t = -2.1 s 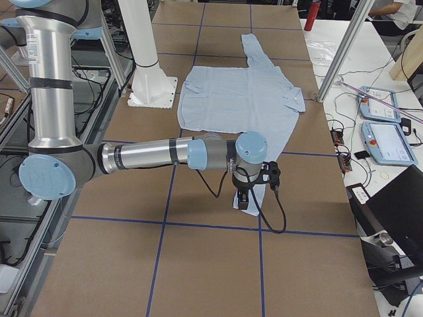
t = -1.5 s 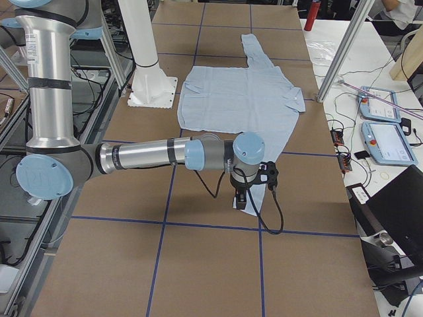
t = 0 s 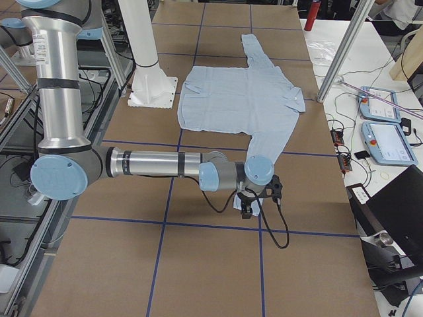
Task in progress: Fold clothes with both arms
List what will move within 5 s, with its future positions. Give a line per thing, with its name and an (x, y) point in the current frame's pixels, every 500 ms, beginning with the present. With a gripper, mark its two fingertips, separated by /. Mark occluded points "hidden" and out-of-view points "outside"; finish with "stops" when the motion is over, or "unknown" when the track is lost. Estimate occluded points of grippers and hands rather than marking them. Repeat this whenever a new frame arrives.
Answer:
light blue shirt: (246, 106) (246, 106) (246, 106) (246, 106) (246, 106) (246, 105) (245, 105) (244, 104) (244, 103) (242, 101) (241, 99)
robot's right gripper: (242, 190)/(243, 212) (254, 201)/(255, 221) (255, 201)/(256, 219) (254, 200)/(256, 218) (256, 200)/(256, 217) (256, 204)/(255, 216) (255, 209)/(255, 210) (264, 173)/(264, 173) (266, 116)/(266, 116) (268, 82)/(268, 82) (266, 72)/(264, 76)

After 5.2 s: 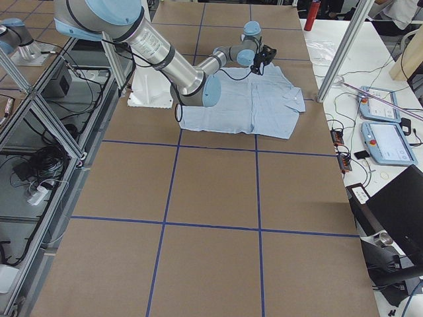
robot's left gripper: outside/(240, 2) (246, 22)/(244, 25) (245, 26)/(244, 31) (247, 25)/(246, 30) (252, 28)/(251, 34) (254, 29)/(254, 34) (254, 31)/(253, 36) (252, 33)/(252, 38) (252, 35)/(252, 37) (255, 36)/(255, 36) (260, 45)/(260, 45)
robot's right gripper: (266, 67)/(260, 75) (259, 70)/(250, 82) (261, 85)/(253, 98) (261, 85)/(253, 99) (261, 86)/(253, 100) (261, 88)/(253, 102) (261, 89)/(252, 102) (260, 90)/(251, 103) (259, 90)/(251, 104) (259, 90)/(251, 103) (263, 102)/(257, 117)

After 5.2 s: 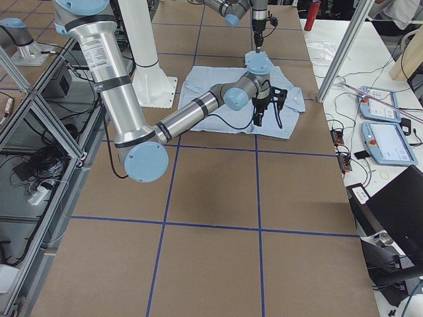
robot's left gripper: (257, 56)/(257, 56) (258, 82)/(258, 82) (257, 95)/(257, 96) (245, 85)/(249, 86) (237, 72)/(240, 73) (235, 69)/(238, 70) (234, 69)/(237, 71) (234, 69)/(237, 71) (230, 67)/(233, 69) (206, 65)/(208, 69) (199, 63)/(201, 70)
robot's right gripper: (266, 112)/(260, 128) (265, 127)/(260, 143) (262, 126)/(257, 142) (248, 116)/(241, 131) (217, 113)/(209, 126) (198, 115)/(188, 126) (192, 121)/(183, 132) (191, 124)/(185, 130) (188, 126)/(188, 126) stops

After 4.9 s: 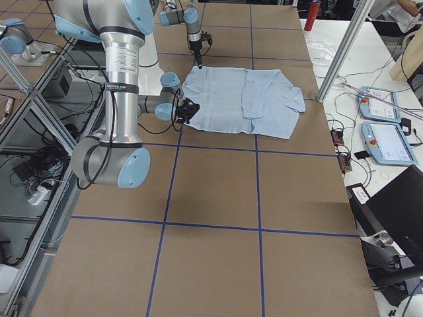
light blue shirt: (240, 101) (240, 101) (240, 101) (240, 101) (240, 101) (239, 99) (241, 97) (247, 97) (254, 99) (262, 101) (264, 102)
robot's left gripper: (199, 63)/(201, 70) (196, 63)/(198, 69) (193, 65)/(195, 70) (192, 68)/(193, 71) (192, 69)/(192, 69) (191, 63)/(191, 63) (190, 50)/(190, 50) (221, 45)/(221, 45) (254, 48)/(254, 48) (273, 58)/(273, 58) (278, 67)/(278, 67)
robot's right gripper: (188, 123)/(188, 123) (189, 122)/(189, 122) (189, 122)/(189, 122) (189, 122)/(189, 122) (189, 122)/(189, 122) (188, 118)/(188, 118) (188, 107)/(188, 107) (217, 99)/(217, 99) (257, 107)/(257, 107) (279, 120)/(279, 120) (285, 129)/(285, 129)

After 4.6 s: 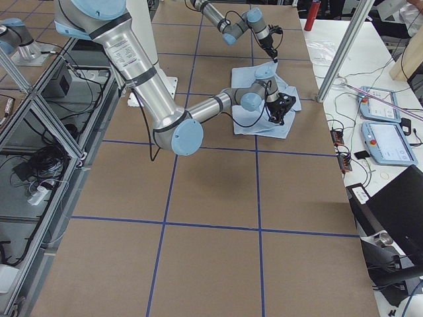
light blue shirt: (264, 101) (264, 103) (264, 103) (264, 103) (264, 103) (264, 103) (263, 103) (257, 104) (234, 110) (223, 112) (211, 114)
robot's left gripper: (276, 62)/(276, 62) (278, 67)/(278, 67) (277, 63)/(280, 67) (277, 60)/(281, 65) (276, 60)/(281, 65) (276, 60)/(280, 65) (275, 60)/(280, 65) (275, 60)/(279, 64) (259, 60)/(262, 62) (238, 59)/(242, 59) (218, 72)/(223, 74)
robot's right gripper: (282, 124)/(282, 124) (286, 130)/(286, 130) (288, 124)/(284, 129) (267, 121)/(257, 133) (249, 124)/(239, 135) (244, 127)/(236, 137) (240, 129)/(238, 131) (229, 124)/(229, 124) (184, 109)/(184, 109) (157, 97)/(152, 100) (199, 91)/(186, 101)

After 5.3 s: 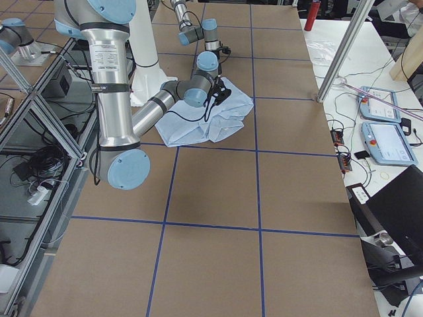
light blue shirt: (204, 115) (208, 112) (213, 110) (219, 106) (233, 100) (246, 94) stops
robot's left gripper: (214, 78)/(219, 81) (214, 81)/(218, 84) (218, 83)/(218, 83) (242, 73)/(242, 73) (276, 72)/(276, 72) (276, 63)/(278, 64) (260, 45)/(262, 45) (255, 41)/(256, 41) stops
robot's right gripper: (217, 94)/(204, 105) (220, 97)/(207, 108) (221, 97)/(209, 108) (222, 97)/(210, 108) (224, 97)/(211, 108) (229, 90)/(218, 102) (223, 86)/(216, 98) (212, 88)/(213, 99) (209, 93)/(213, 101) (211, 93)/(215, 101) (212, 90)/(216, 97)

